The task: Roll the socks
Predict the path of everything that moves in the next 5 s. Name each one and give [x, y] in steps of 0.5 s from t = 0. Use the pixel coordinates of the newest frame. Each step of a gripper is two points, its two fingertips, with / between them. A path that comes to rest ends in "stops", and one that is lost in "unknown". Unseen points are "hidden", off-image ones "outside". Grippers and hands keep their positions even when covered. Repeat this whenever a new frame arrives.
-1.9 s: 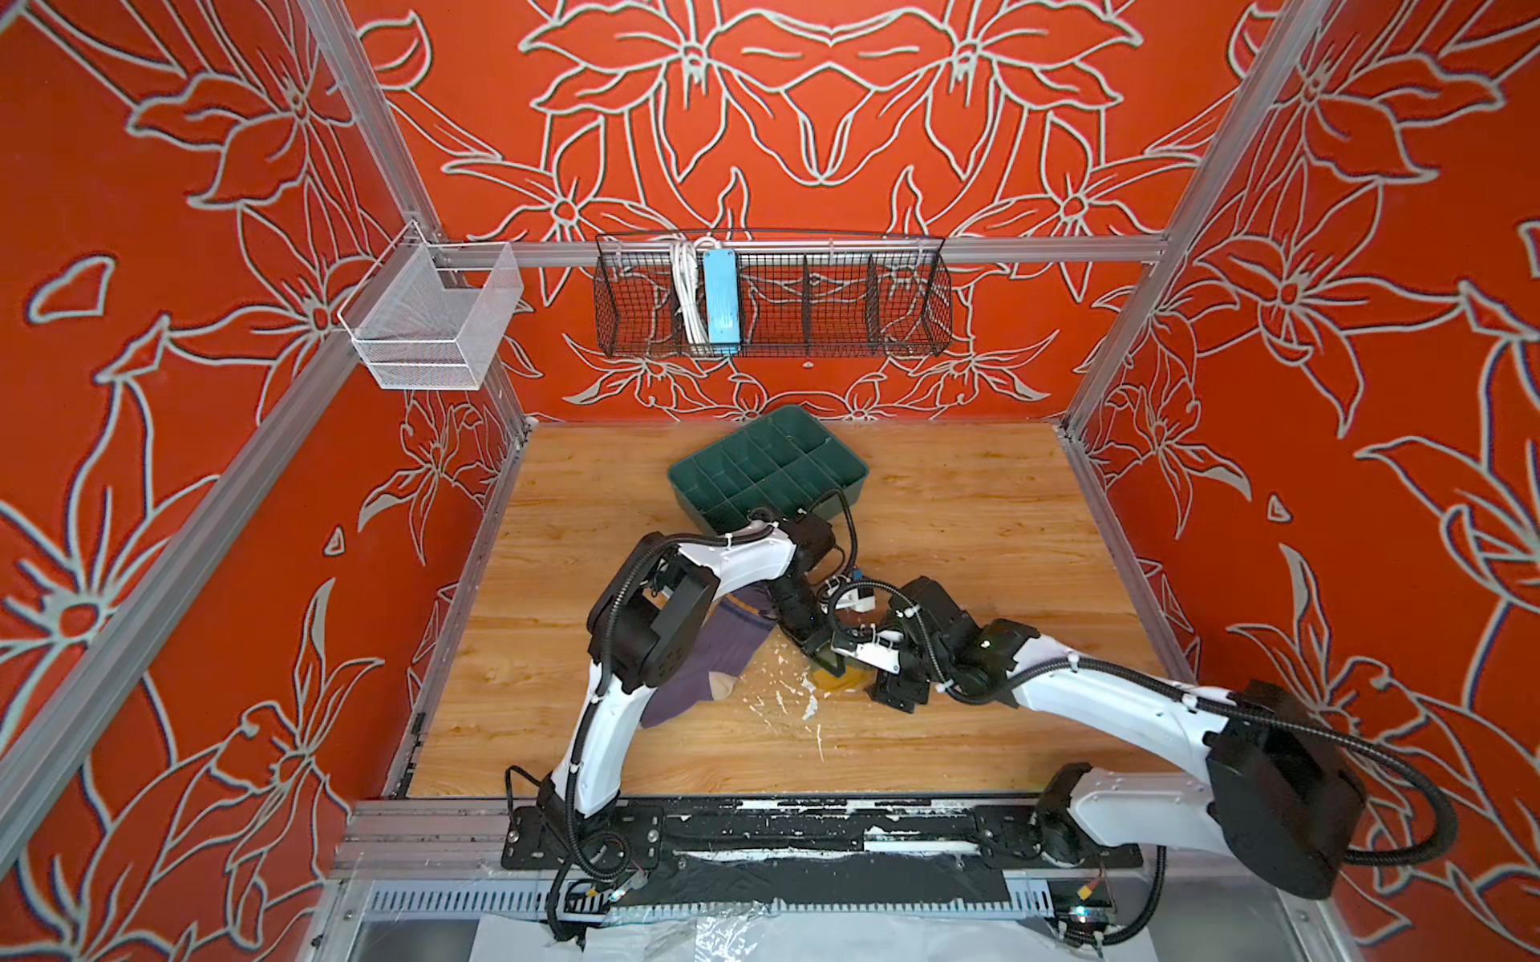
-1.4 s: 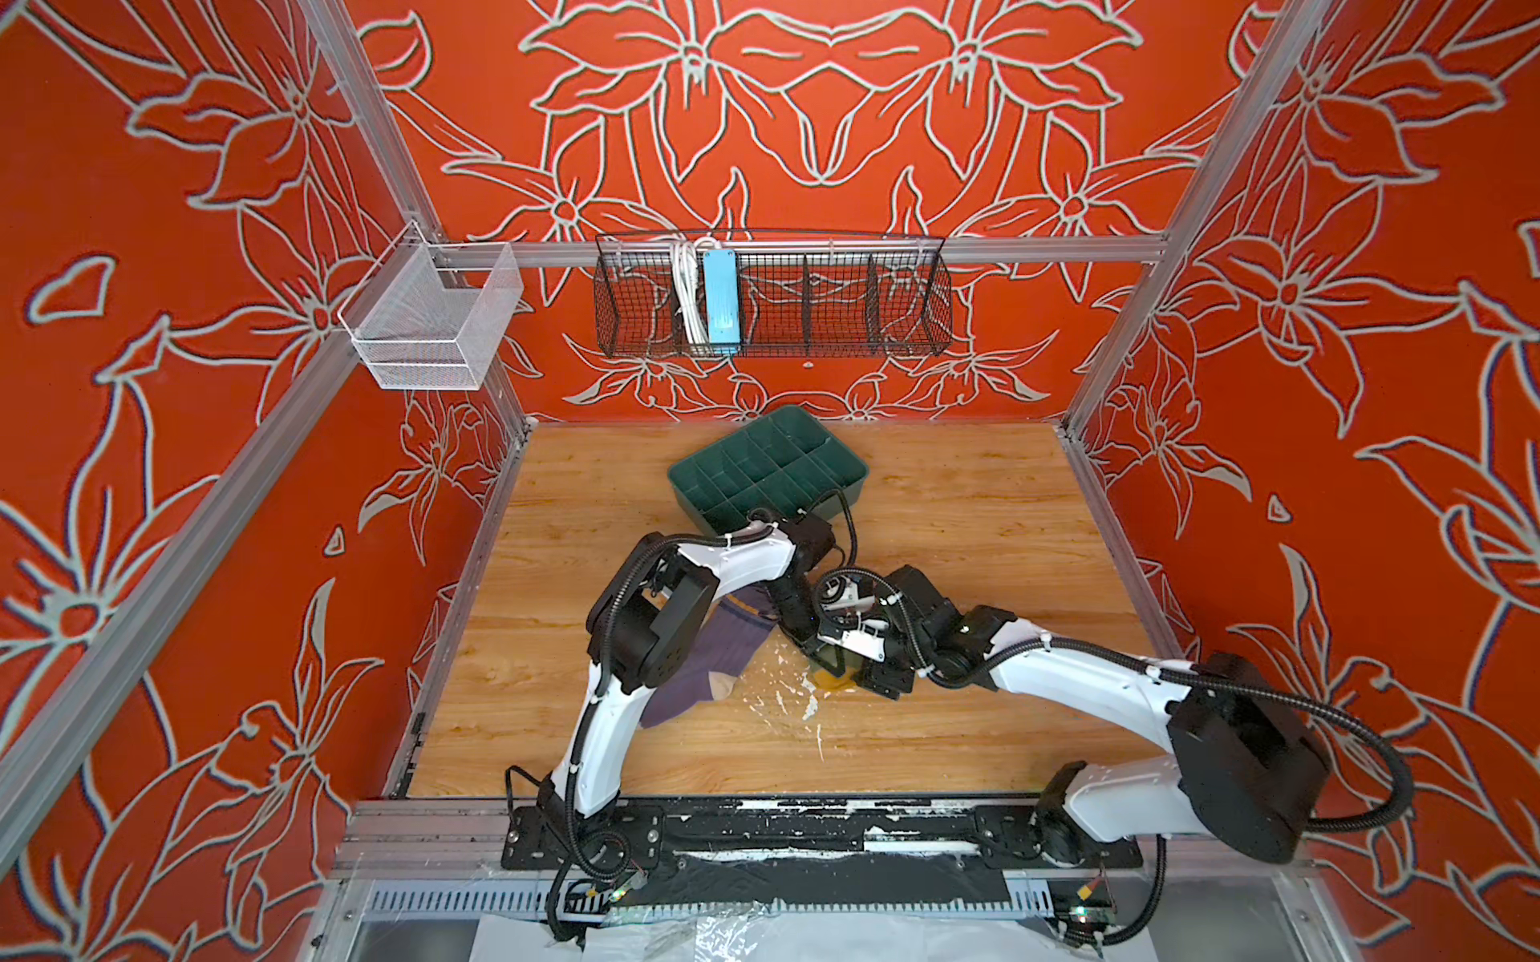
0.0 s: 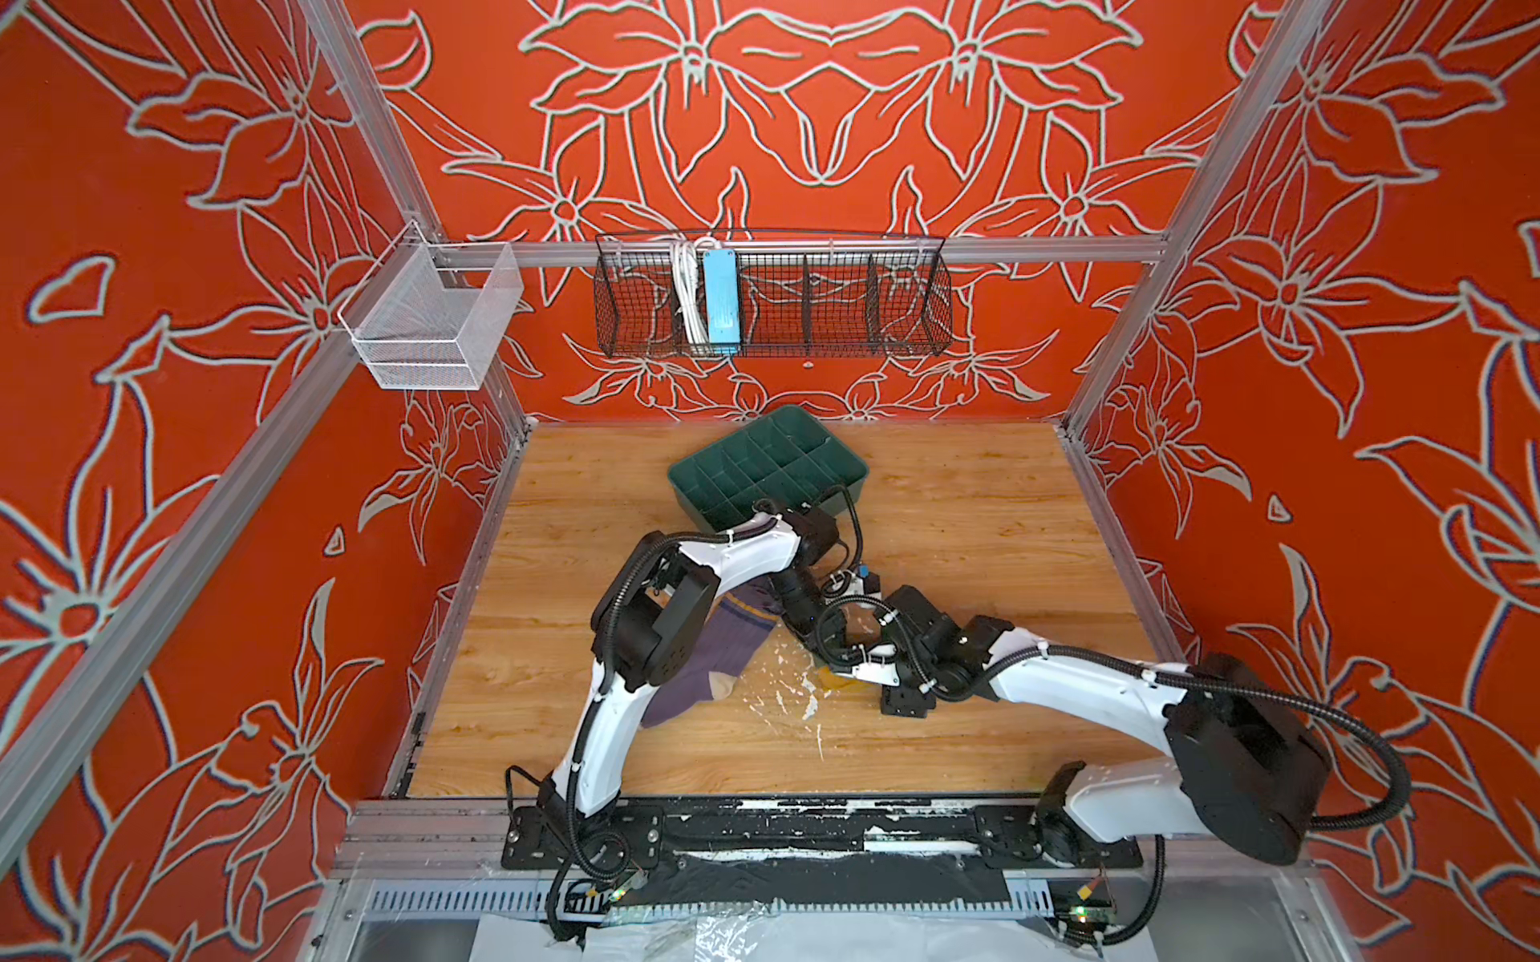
green divided tray: [768, 476] [769, 480] [771, 483] [778, 489] [829, 508] [916, 538] [924, 544] [924, 544] [922, 543] [915, 541] [895, 541]
olive and yellow sock: [840, 666] hidden hidden hidden hidden [930, 569] [886, 542] [833, 525] [824, 536] [840, 544] [877, 549]
left gripper: [835, 671]/[849, 661] [808, 611]/[823, 603] [781, 552]/[797, 544] [776, 520]/[792, 512] [838, 548]/[855, 538] [910, 573]/[928, 561] [866, 553]/[883, 535] [815, 543]/[829, 516] [806, 555]/[821, 526] [821, 561]/[836, 533] [859, 566]/[875, 540]
right gripper: [878, 707]/[869, 678] [912, 702]/[895, 661] [945, 696]/[921, 644] [968, 693]/[939, 633] [985, 701]/[957, 638] [1020, 708]/[995, 639] [1003, 655]/[989, 597] [986, 596]/[977, 559] [980, 579]/[971, 553] [965, 571]/[961, 549] [955, 541]/[953, 515]

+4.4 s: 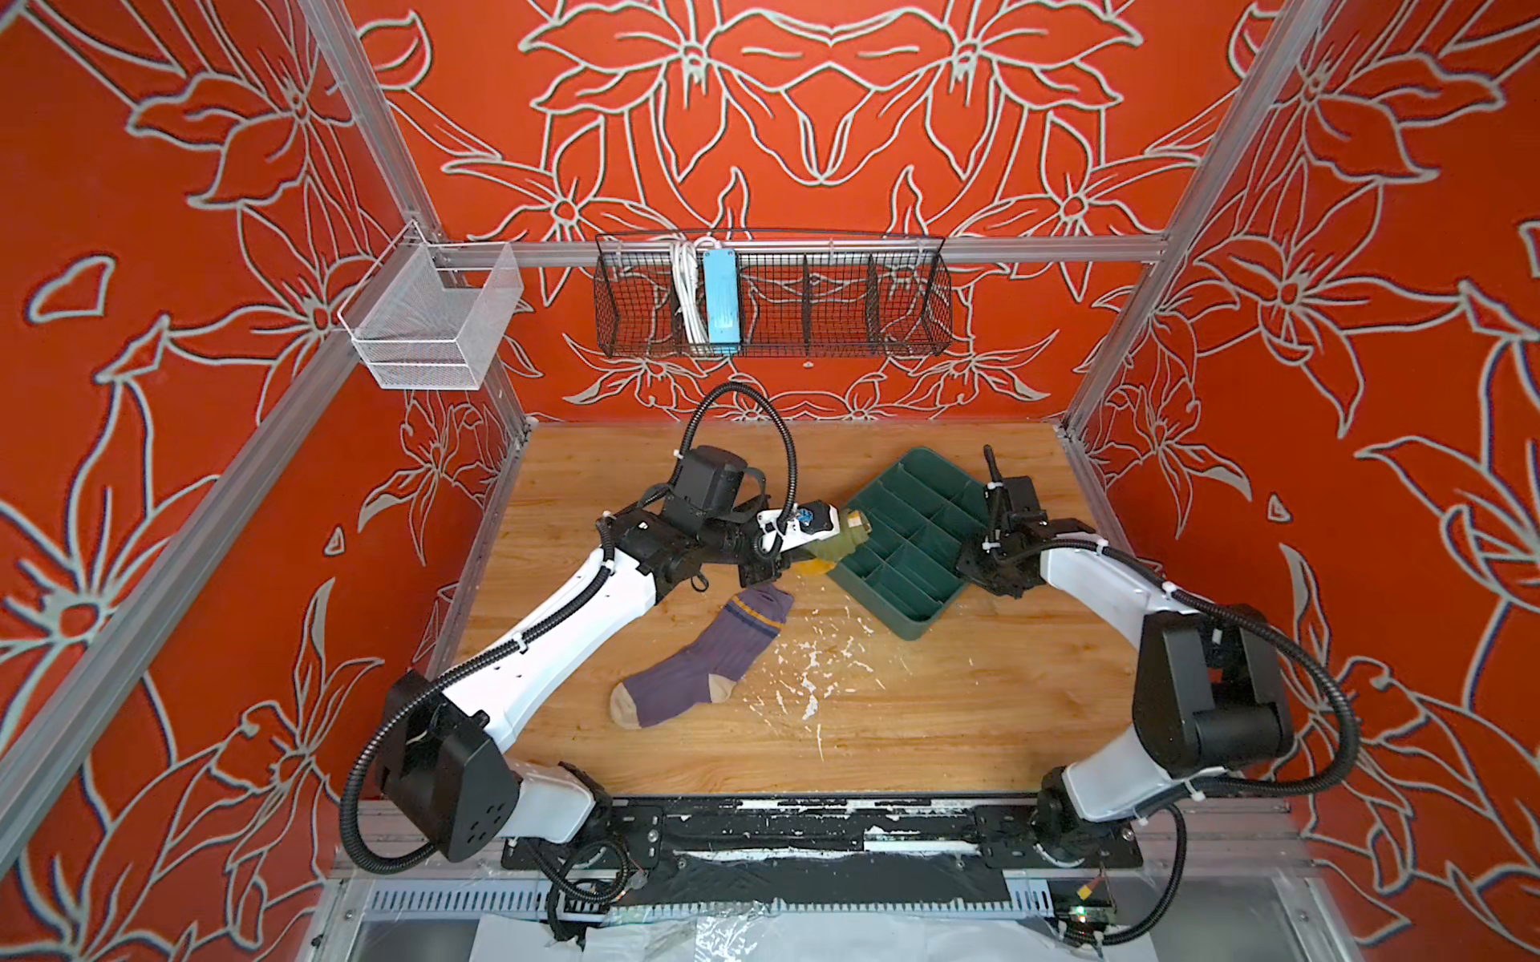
green divided tray: [919, 541] [899, 541] [880, 541] [878, 541] [878, 541] [878, 541] [882, 545] [894, 563] [880, 561] [878, 550] [876, 543]
olive and yellow sock: [833, 544] [870, 548] [907, 553] [926, 556] hidden hidden hidden [947, 588] [930, 582] [925, 569] [914, 562]
left gripper: [813, 560]/[828, 532] [852, 565]/[867, 538] [890, 570]/[907, 545] [910, 570]/[926, 553] [908, 572]/[925, 558] [907, 574]/[924, 562] [915, 595]/[932, 583] [923, 598]/[940, 586] [907, 593]/[926, 581] [903, 581]/[924, 568] [870, 540]/[906, 518]
right gripper: [967, 577]/[962, 556] [957, 547]/[954, 522] [946, 517]/[946, 488] [1023, 596]/[1013, 556] [1017, 605]/[1006, 566] [1012, 614]/[1000, 577] [1011, 616]/[999, 580] [1013, 615]/[1001, 579] [1009, 611]/[996, 575] [1002, 597]/[986, 566] [995, 580]/[980, 551]

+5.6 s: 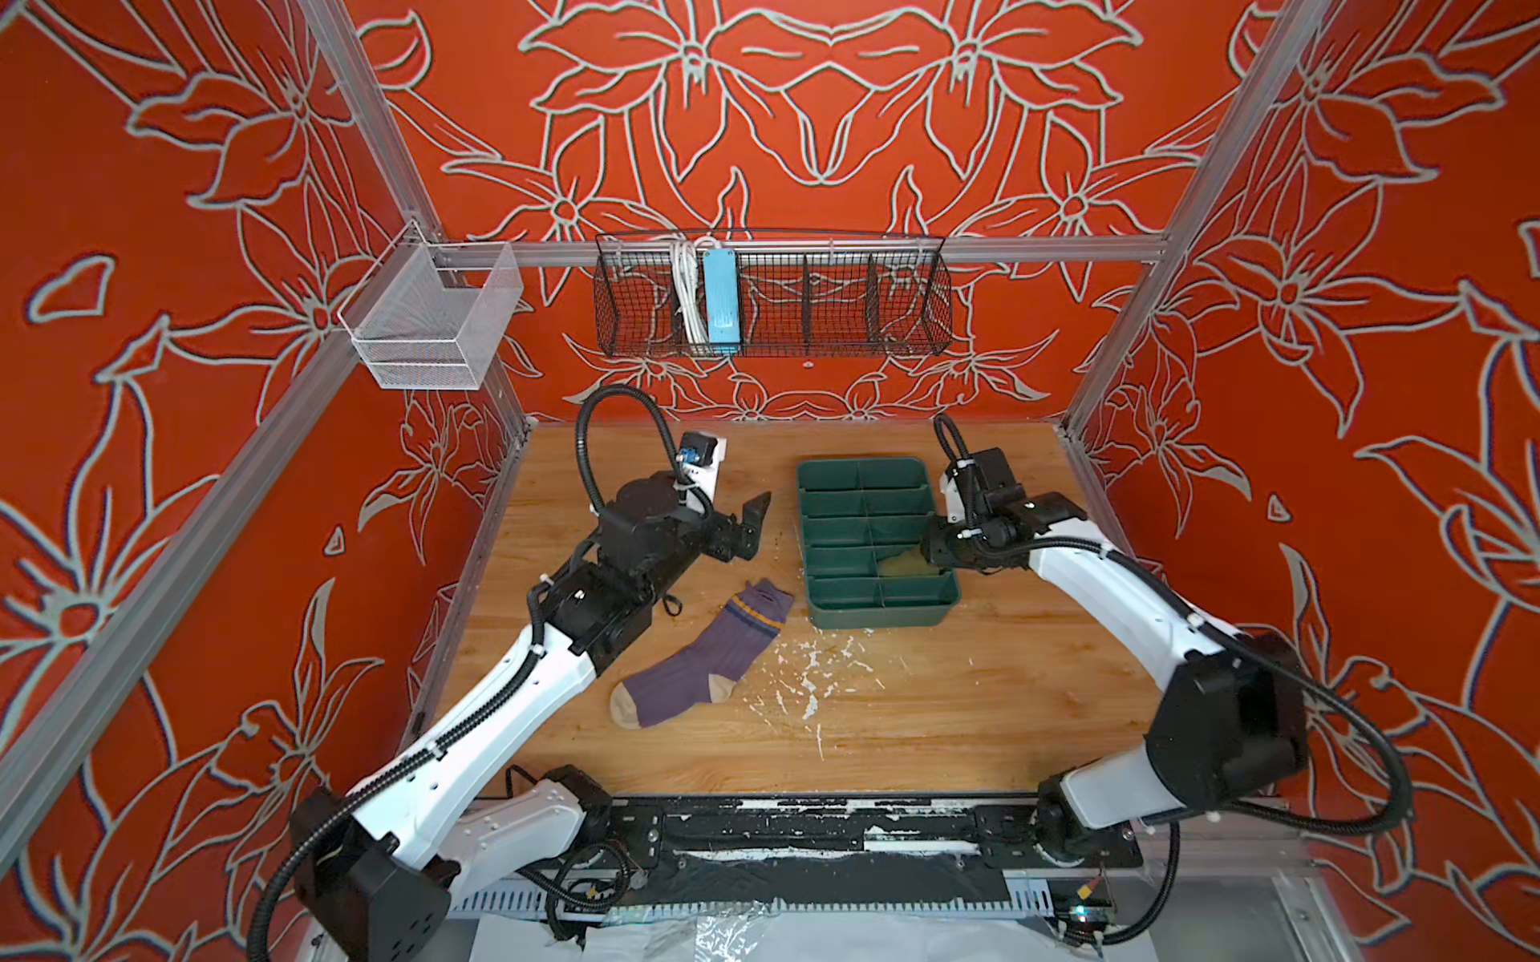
green divided tray: [876, 541] [876, 541] [871, 534] [871, 534] [872, 525] [873, 502] [871, 479] stops
olive and yellow sock: [910, 563] [910, 563] [905, 556] [905, 556] [904, 548] [902, 527] [900, 500] stops
purple sock: [705, 659] [705, 659] [705, 659] [705, 659] [705, 659] [705, 659] [705, 659] [705, 659] [705, 659] [730, 650] [760, 640]
left gripper: [748, 556]/[768, 495] [729, 584]/[746, 522] [756, 549]/[756, 503] [744, 557]/[737, 514] [737, 595]/[730, 552] [731, 610]/[729, 570] [709, 636]/[729, 608] [671, 679]/[692, 657] [633, 723]/[655, 705] [664, 680]/[688, 662] [712, 616]/[739, 596]
right gripper: [929, 560]/[929, 534] [910, 568]/[907, 546] [920, 543]/[919, 515] [942, 534]/[943, 501] [938, 544]/[943, 520] [932, 529]/[937, 505] [912, 510]/[915, 486] [849, 559]/[843, 536] [787, 608]/[772, 586] [811, 648]/[796, 624] [857, 685]/[845, 659]

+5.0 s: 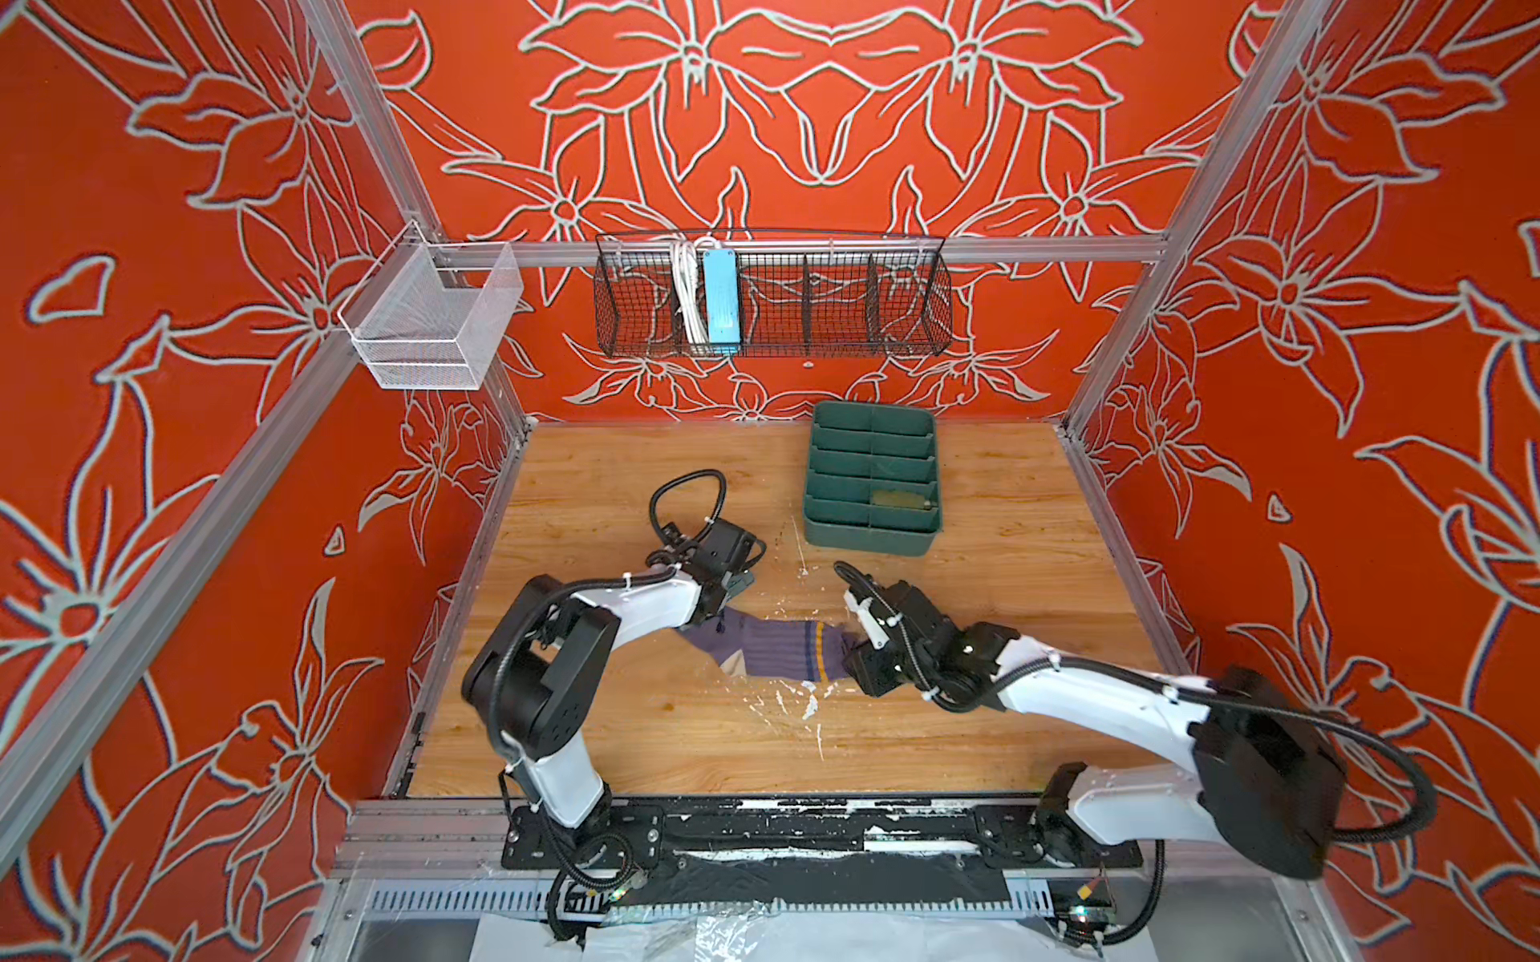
purple sock: [760, 640] [782, 638] [799, 638] [798, 639] [792, 624] stops
left gripper: [712, 616]/[739, 596] [747, 620]/[776, 602] [776, 624]/[807, 607] [784, 624]/[812, 602] [805, 592]/[818, 559] [779, 637]/[799, 597] [722, 734]/[763, 690] [746, 760]/[775, 728] [755, 738]/[778, 694] [738, 718]/[757, 671] [732, 721]/[751, 681]
right gripper: [857, 685]/[845, 659] [866, 680]/[855, 654] [871, 678]/[861, 651] [862, 687]/[849, 659] [863, 693]/[844, 661] [879, 673]/[858, 642] [905, 637]/[885, 611] [911, 623]/[889, 597] [892, 641]/[871, 618] [876, 671]/[855, 651] [875, 665]/[852, 645]

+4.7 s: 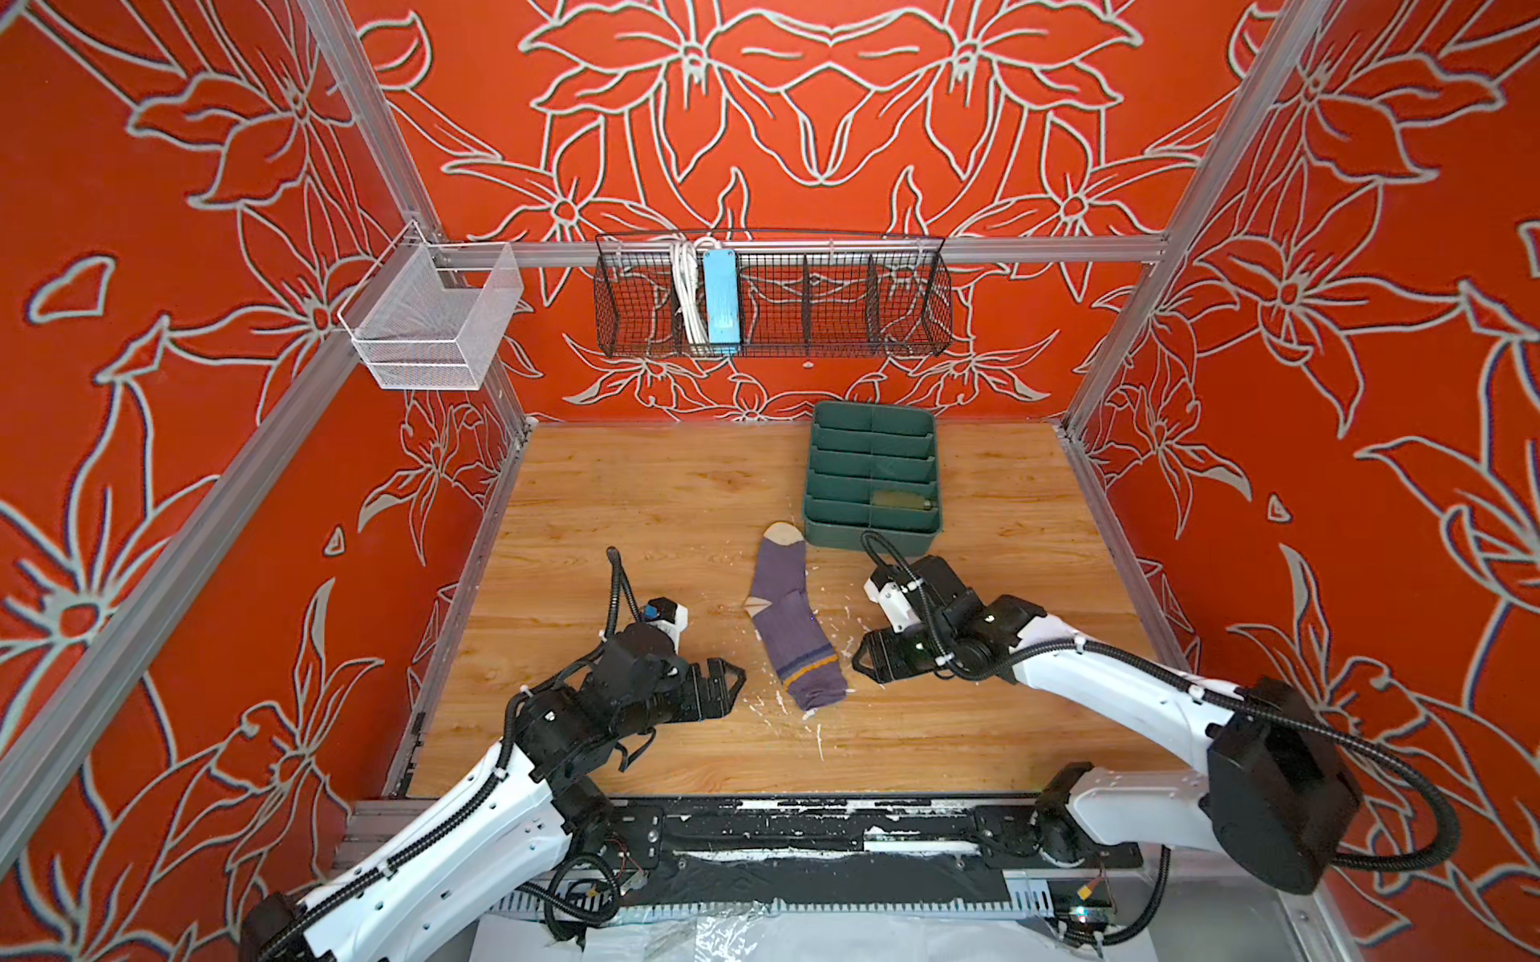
left gripper: [727, 714]/[744, 671] [736, 726]/[756, 688] [745, 738]/[768, 705] [759, 746]/[782, 717] [778, 751]/[799, 725] [796, 755]/[816, 734] [769, 736]/[786, 716] [755, 725]/[773, 706] [750, 719]/[770, 701] stops
right gripper: [873, 681]/[852, 661] [875, 655]/[853, 634] [877, 629]/[854, 607] [889, 620]/[864, 598] [906, 623]/[881, 599] [924, 625]/[898, 601] [903, 656]/[875, 624] [872, 687]/[849, 651] [834, 718]/[820, 681] [797, 745]/[790, 705] [783, 745]/[777, 704]

